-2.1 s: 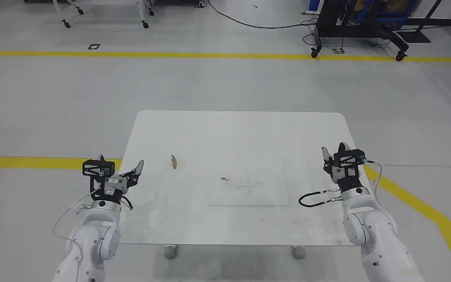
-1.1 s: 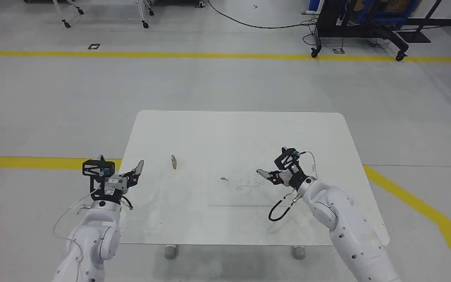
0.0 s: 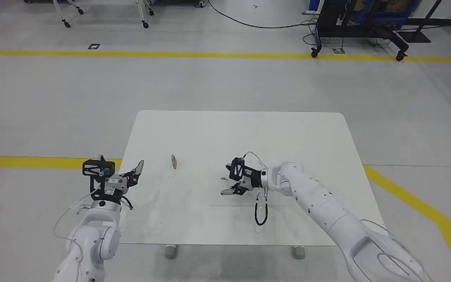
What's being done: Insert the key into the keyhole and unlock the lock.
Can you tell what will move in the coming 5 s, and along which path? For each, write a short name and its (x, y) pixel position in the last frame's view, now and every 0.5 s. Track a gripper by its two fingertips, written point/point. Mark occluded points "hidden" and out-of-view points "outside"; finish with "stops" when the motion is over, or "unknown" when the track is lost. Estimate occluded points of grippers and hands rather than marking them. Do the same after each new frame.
small silver key: (225, 179) hidden (221, 180) (224, 172) (225, 168) (231, 162) (233, 160) (236, 156) (239, 152) (238, 150) (234, 143)
clear plastic sheet: (247, 181) (247, 182) (247, 182) (251, 178) (253, 174) (259, 172) (263, 172) (266, 178) (268, 184) stops
robot's left gripper: (101, 157)/(146, 162) (101, 157)/(146, 162) (101, 157)/(146, 162) (101, 157)/(146, 162) (102, 157)/(147, 162) (168, 142)/(203, 166) (193, 139)/(221, 166) (203, 141)/(226, 169) (170, 121)/(205, 141) (175, 127)/(202, 136) (206, 135)/(199, 131)
robot's right gripper: (222, 196)/(228, 167) (216, 189)/(218, 175) (219, 180)/(219, 179) (222, 169)/(222, 169) (221, 170)/(221, 169) (229, 160)/(230, 159) (230, 158)/(230, 158) (235, 155)/(235, 155) (237, 149)/(238, 148) (239, 145)/(239, 145) (237, 137)/(237, 137)

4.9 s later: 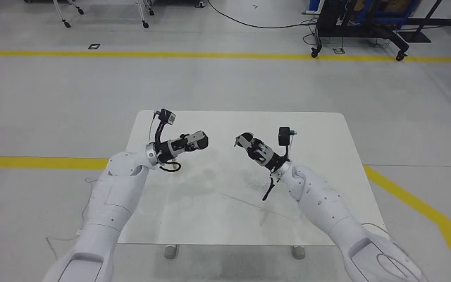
small silver key: (236, 143) (228, 144) (224, 143) (222, 144) (219, 144) (217, 143) (215, 145) (223, 136) (230, 131) stops
robot's left gripper: (207, 138)/(201, 134) (207, 139)/(207, 139) (212, 144)/(215, 146) (220, 144)/(221, 144) (217, 141)/(217, 141) (213, 138)/(213, 138) (213, 137)/(213, 137) (201, 137)/(205, 130) (173, 130)/(190, 131) (150, 157)/(184, 171) (163, 159)/(187, 167)
robot's right gripper: (238, 136)/(238, 136) (232, 138)/(232, 138) (227, 132)/(227, 132) (223, 135)/(223, 135) (221, 137)/(221, 137) (219, 142)/(219, 142) (217, 146)/(217, 146) (233, 132)/(233, 132) stops

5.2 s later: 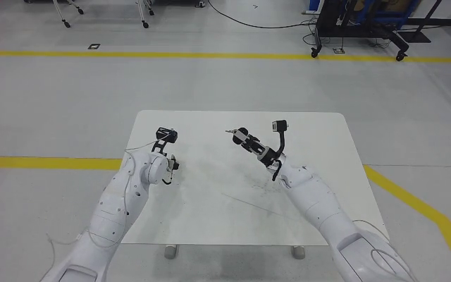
small silver key: (230, 131) (230, 131) (230, 131) (230, 131) (230, 131) (230, 131) (228, 129) (231, 123) (238, 115) (230, 120) (224, 125)
brass padlock: (174, 162) (174, 162) (174, 162) (174, 162) (174, 161) (185, 148) (205, 142) (218, 142) (226, 142) (225, 144) (220, 145)
robot's left gripper: (165, 160)/(180, 164) (172, 160)/(173, 160) (172, 161)/(173, 161) (167, 159)/(178, 162) (172, 159)/(172, 159) (182, 142)/(183, 142) (191, 138)/(191, 138) (227, 136)/(227, 136) (225, 134)/(225, 134) (228, 142)/(228, 142) (224, 139)/(224, 139)
robot's right gripper: (235, 131)/(234, 131) (235, 131)/(234, 131) (235, 131)/(234, 131) (235, 131)/(234, 131) (235, 131)/(234, 131) (235, 131)/(234, 131) (234, 131)/(234, 131) (238, 118)/(238, 118) (239, 115)/(239, 115) (233, 120)/(233, 120) (230, 125)/(230, 125)

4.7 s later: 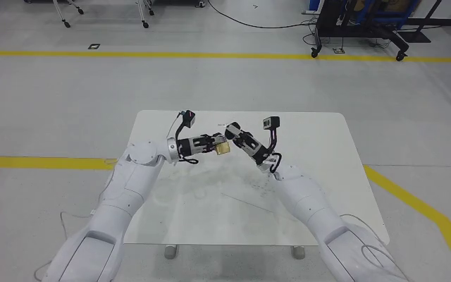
small silver key: (223, 125) (225, 125) (242, 123) (240, 126) (233, 131) (228, 135) (220, 141) stops
brass padlock: (221, 145) (219, 145) (213, 141) (210, 133) stops
robot's left gripper: (226, 139)/(226, 139) (224, 139)/(224, 139) (217, 138)/(217, 138) (213, 127)/(212, 126) (213, 128)/(213, 127) (213, 127)/(213, 127) (211, 126)/(211, 126) (212, 127)/(212, 126) (212, 127)/(212, 126) (213, 128)/(213, 127) (217, 129)/(217, 129)
robot's right gripper: (227, 125)/(227, 125) (230, 125)/(230, 125) (247, 122)/(247, 122) (242, 128)/(242, 128) (238, 129)/(238, 129) (232, 135)/(232, 135) (224, 139)/(224, 139) (224, 137)/(224, 137) (222, 139)/(222, 139) stops

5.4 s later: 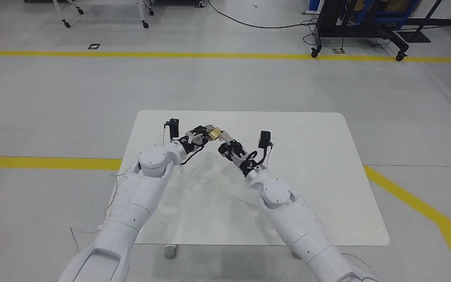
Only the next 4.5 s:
small silver key: (220, 138) (220, 138) (220, 138) (220, 138) (221, 137) (225, 136) (230, 143) (244, 158) (258, 174) (262, 176)
brass padlock: (214, 133) (214, 132) (214, 132) (215, 131) (216, 131) (218, 132) (224, 138) (239, 152) (253, 166) (256, 168)
robot's left gripper: (214, 127)/(214, 127) (214, 123)/(214, 123) (215, 123)/(215, 123) (216, 124)/(216, 124) (218, 125)/(218, 125) (218, 125)/(218, 125) (219, 127)/(219, 127) (245, 155)/(245, 155) (237, 164)/(256, 158) (206, 128)/(230, 122)
robot's right gripper: (223, 131)/(223, 145) (235, 126)/(221, 152) (223, 135)/(219, 143) (220, 138)/(220, 140) (220, 138)/(220, 138) (228, 132)/(227, 132) (266, 110)/(242, 133) (325, 106)/(290, 122) (325, 106)/(290, 122) (329, 104)/(294, 118)

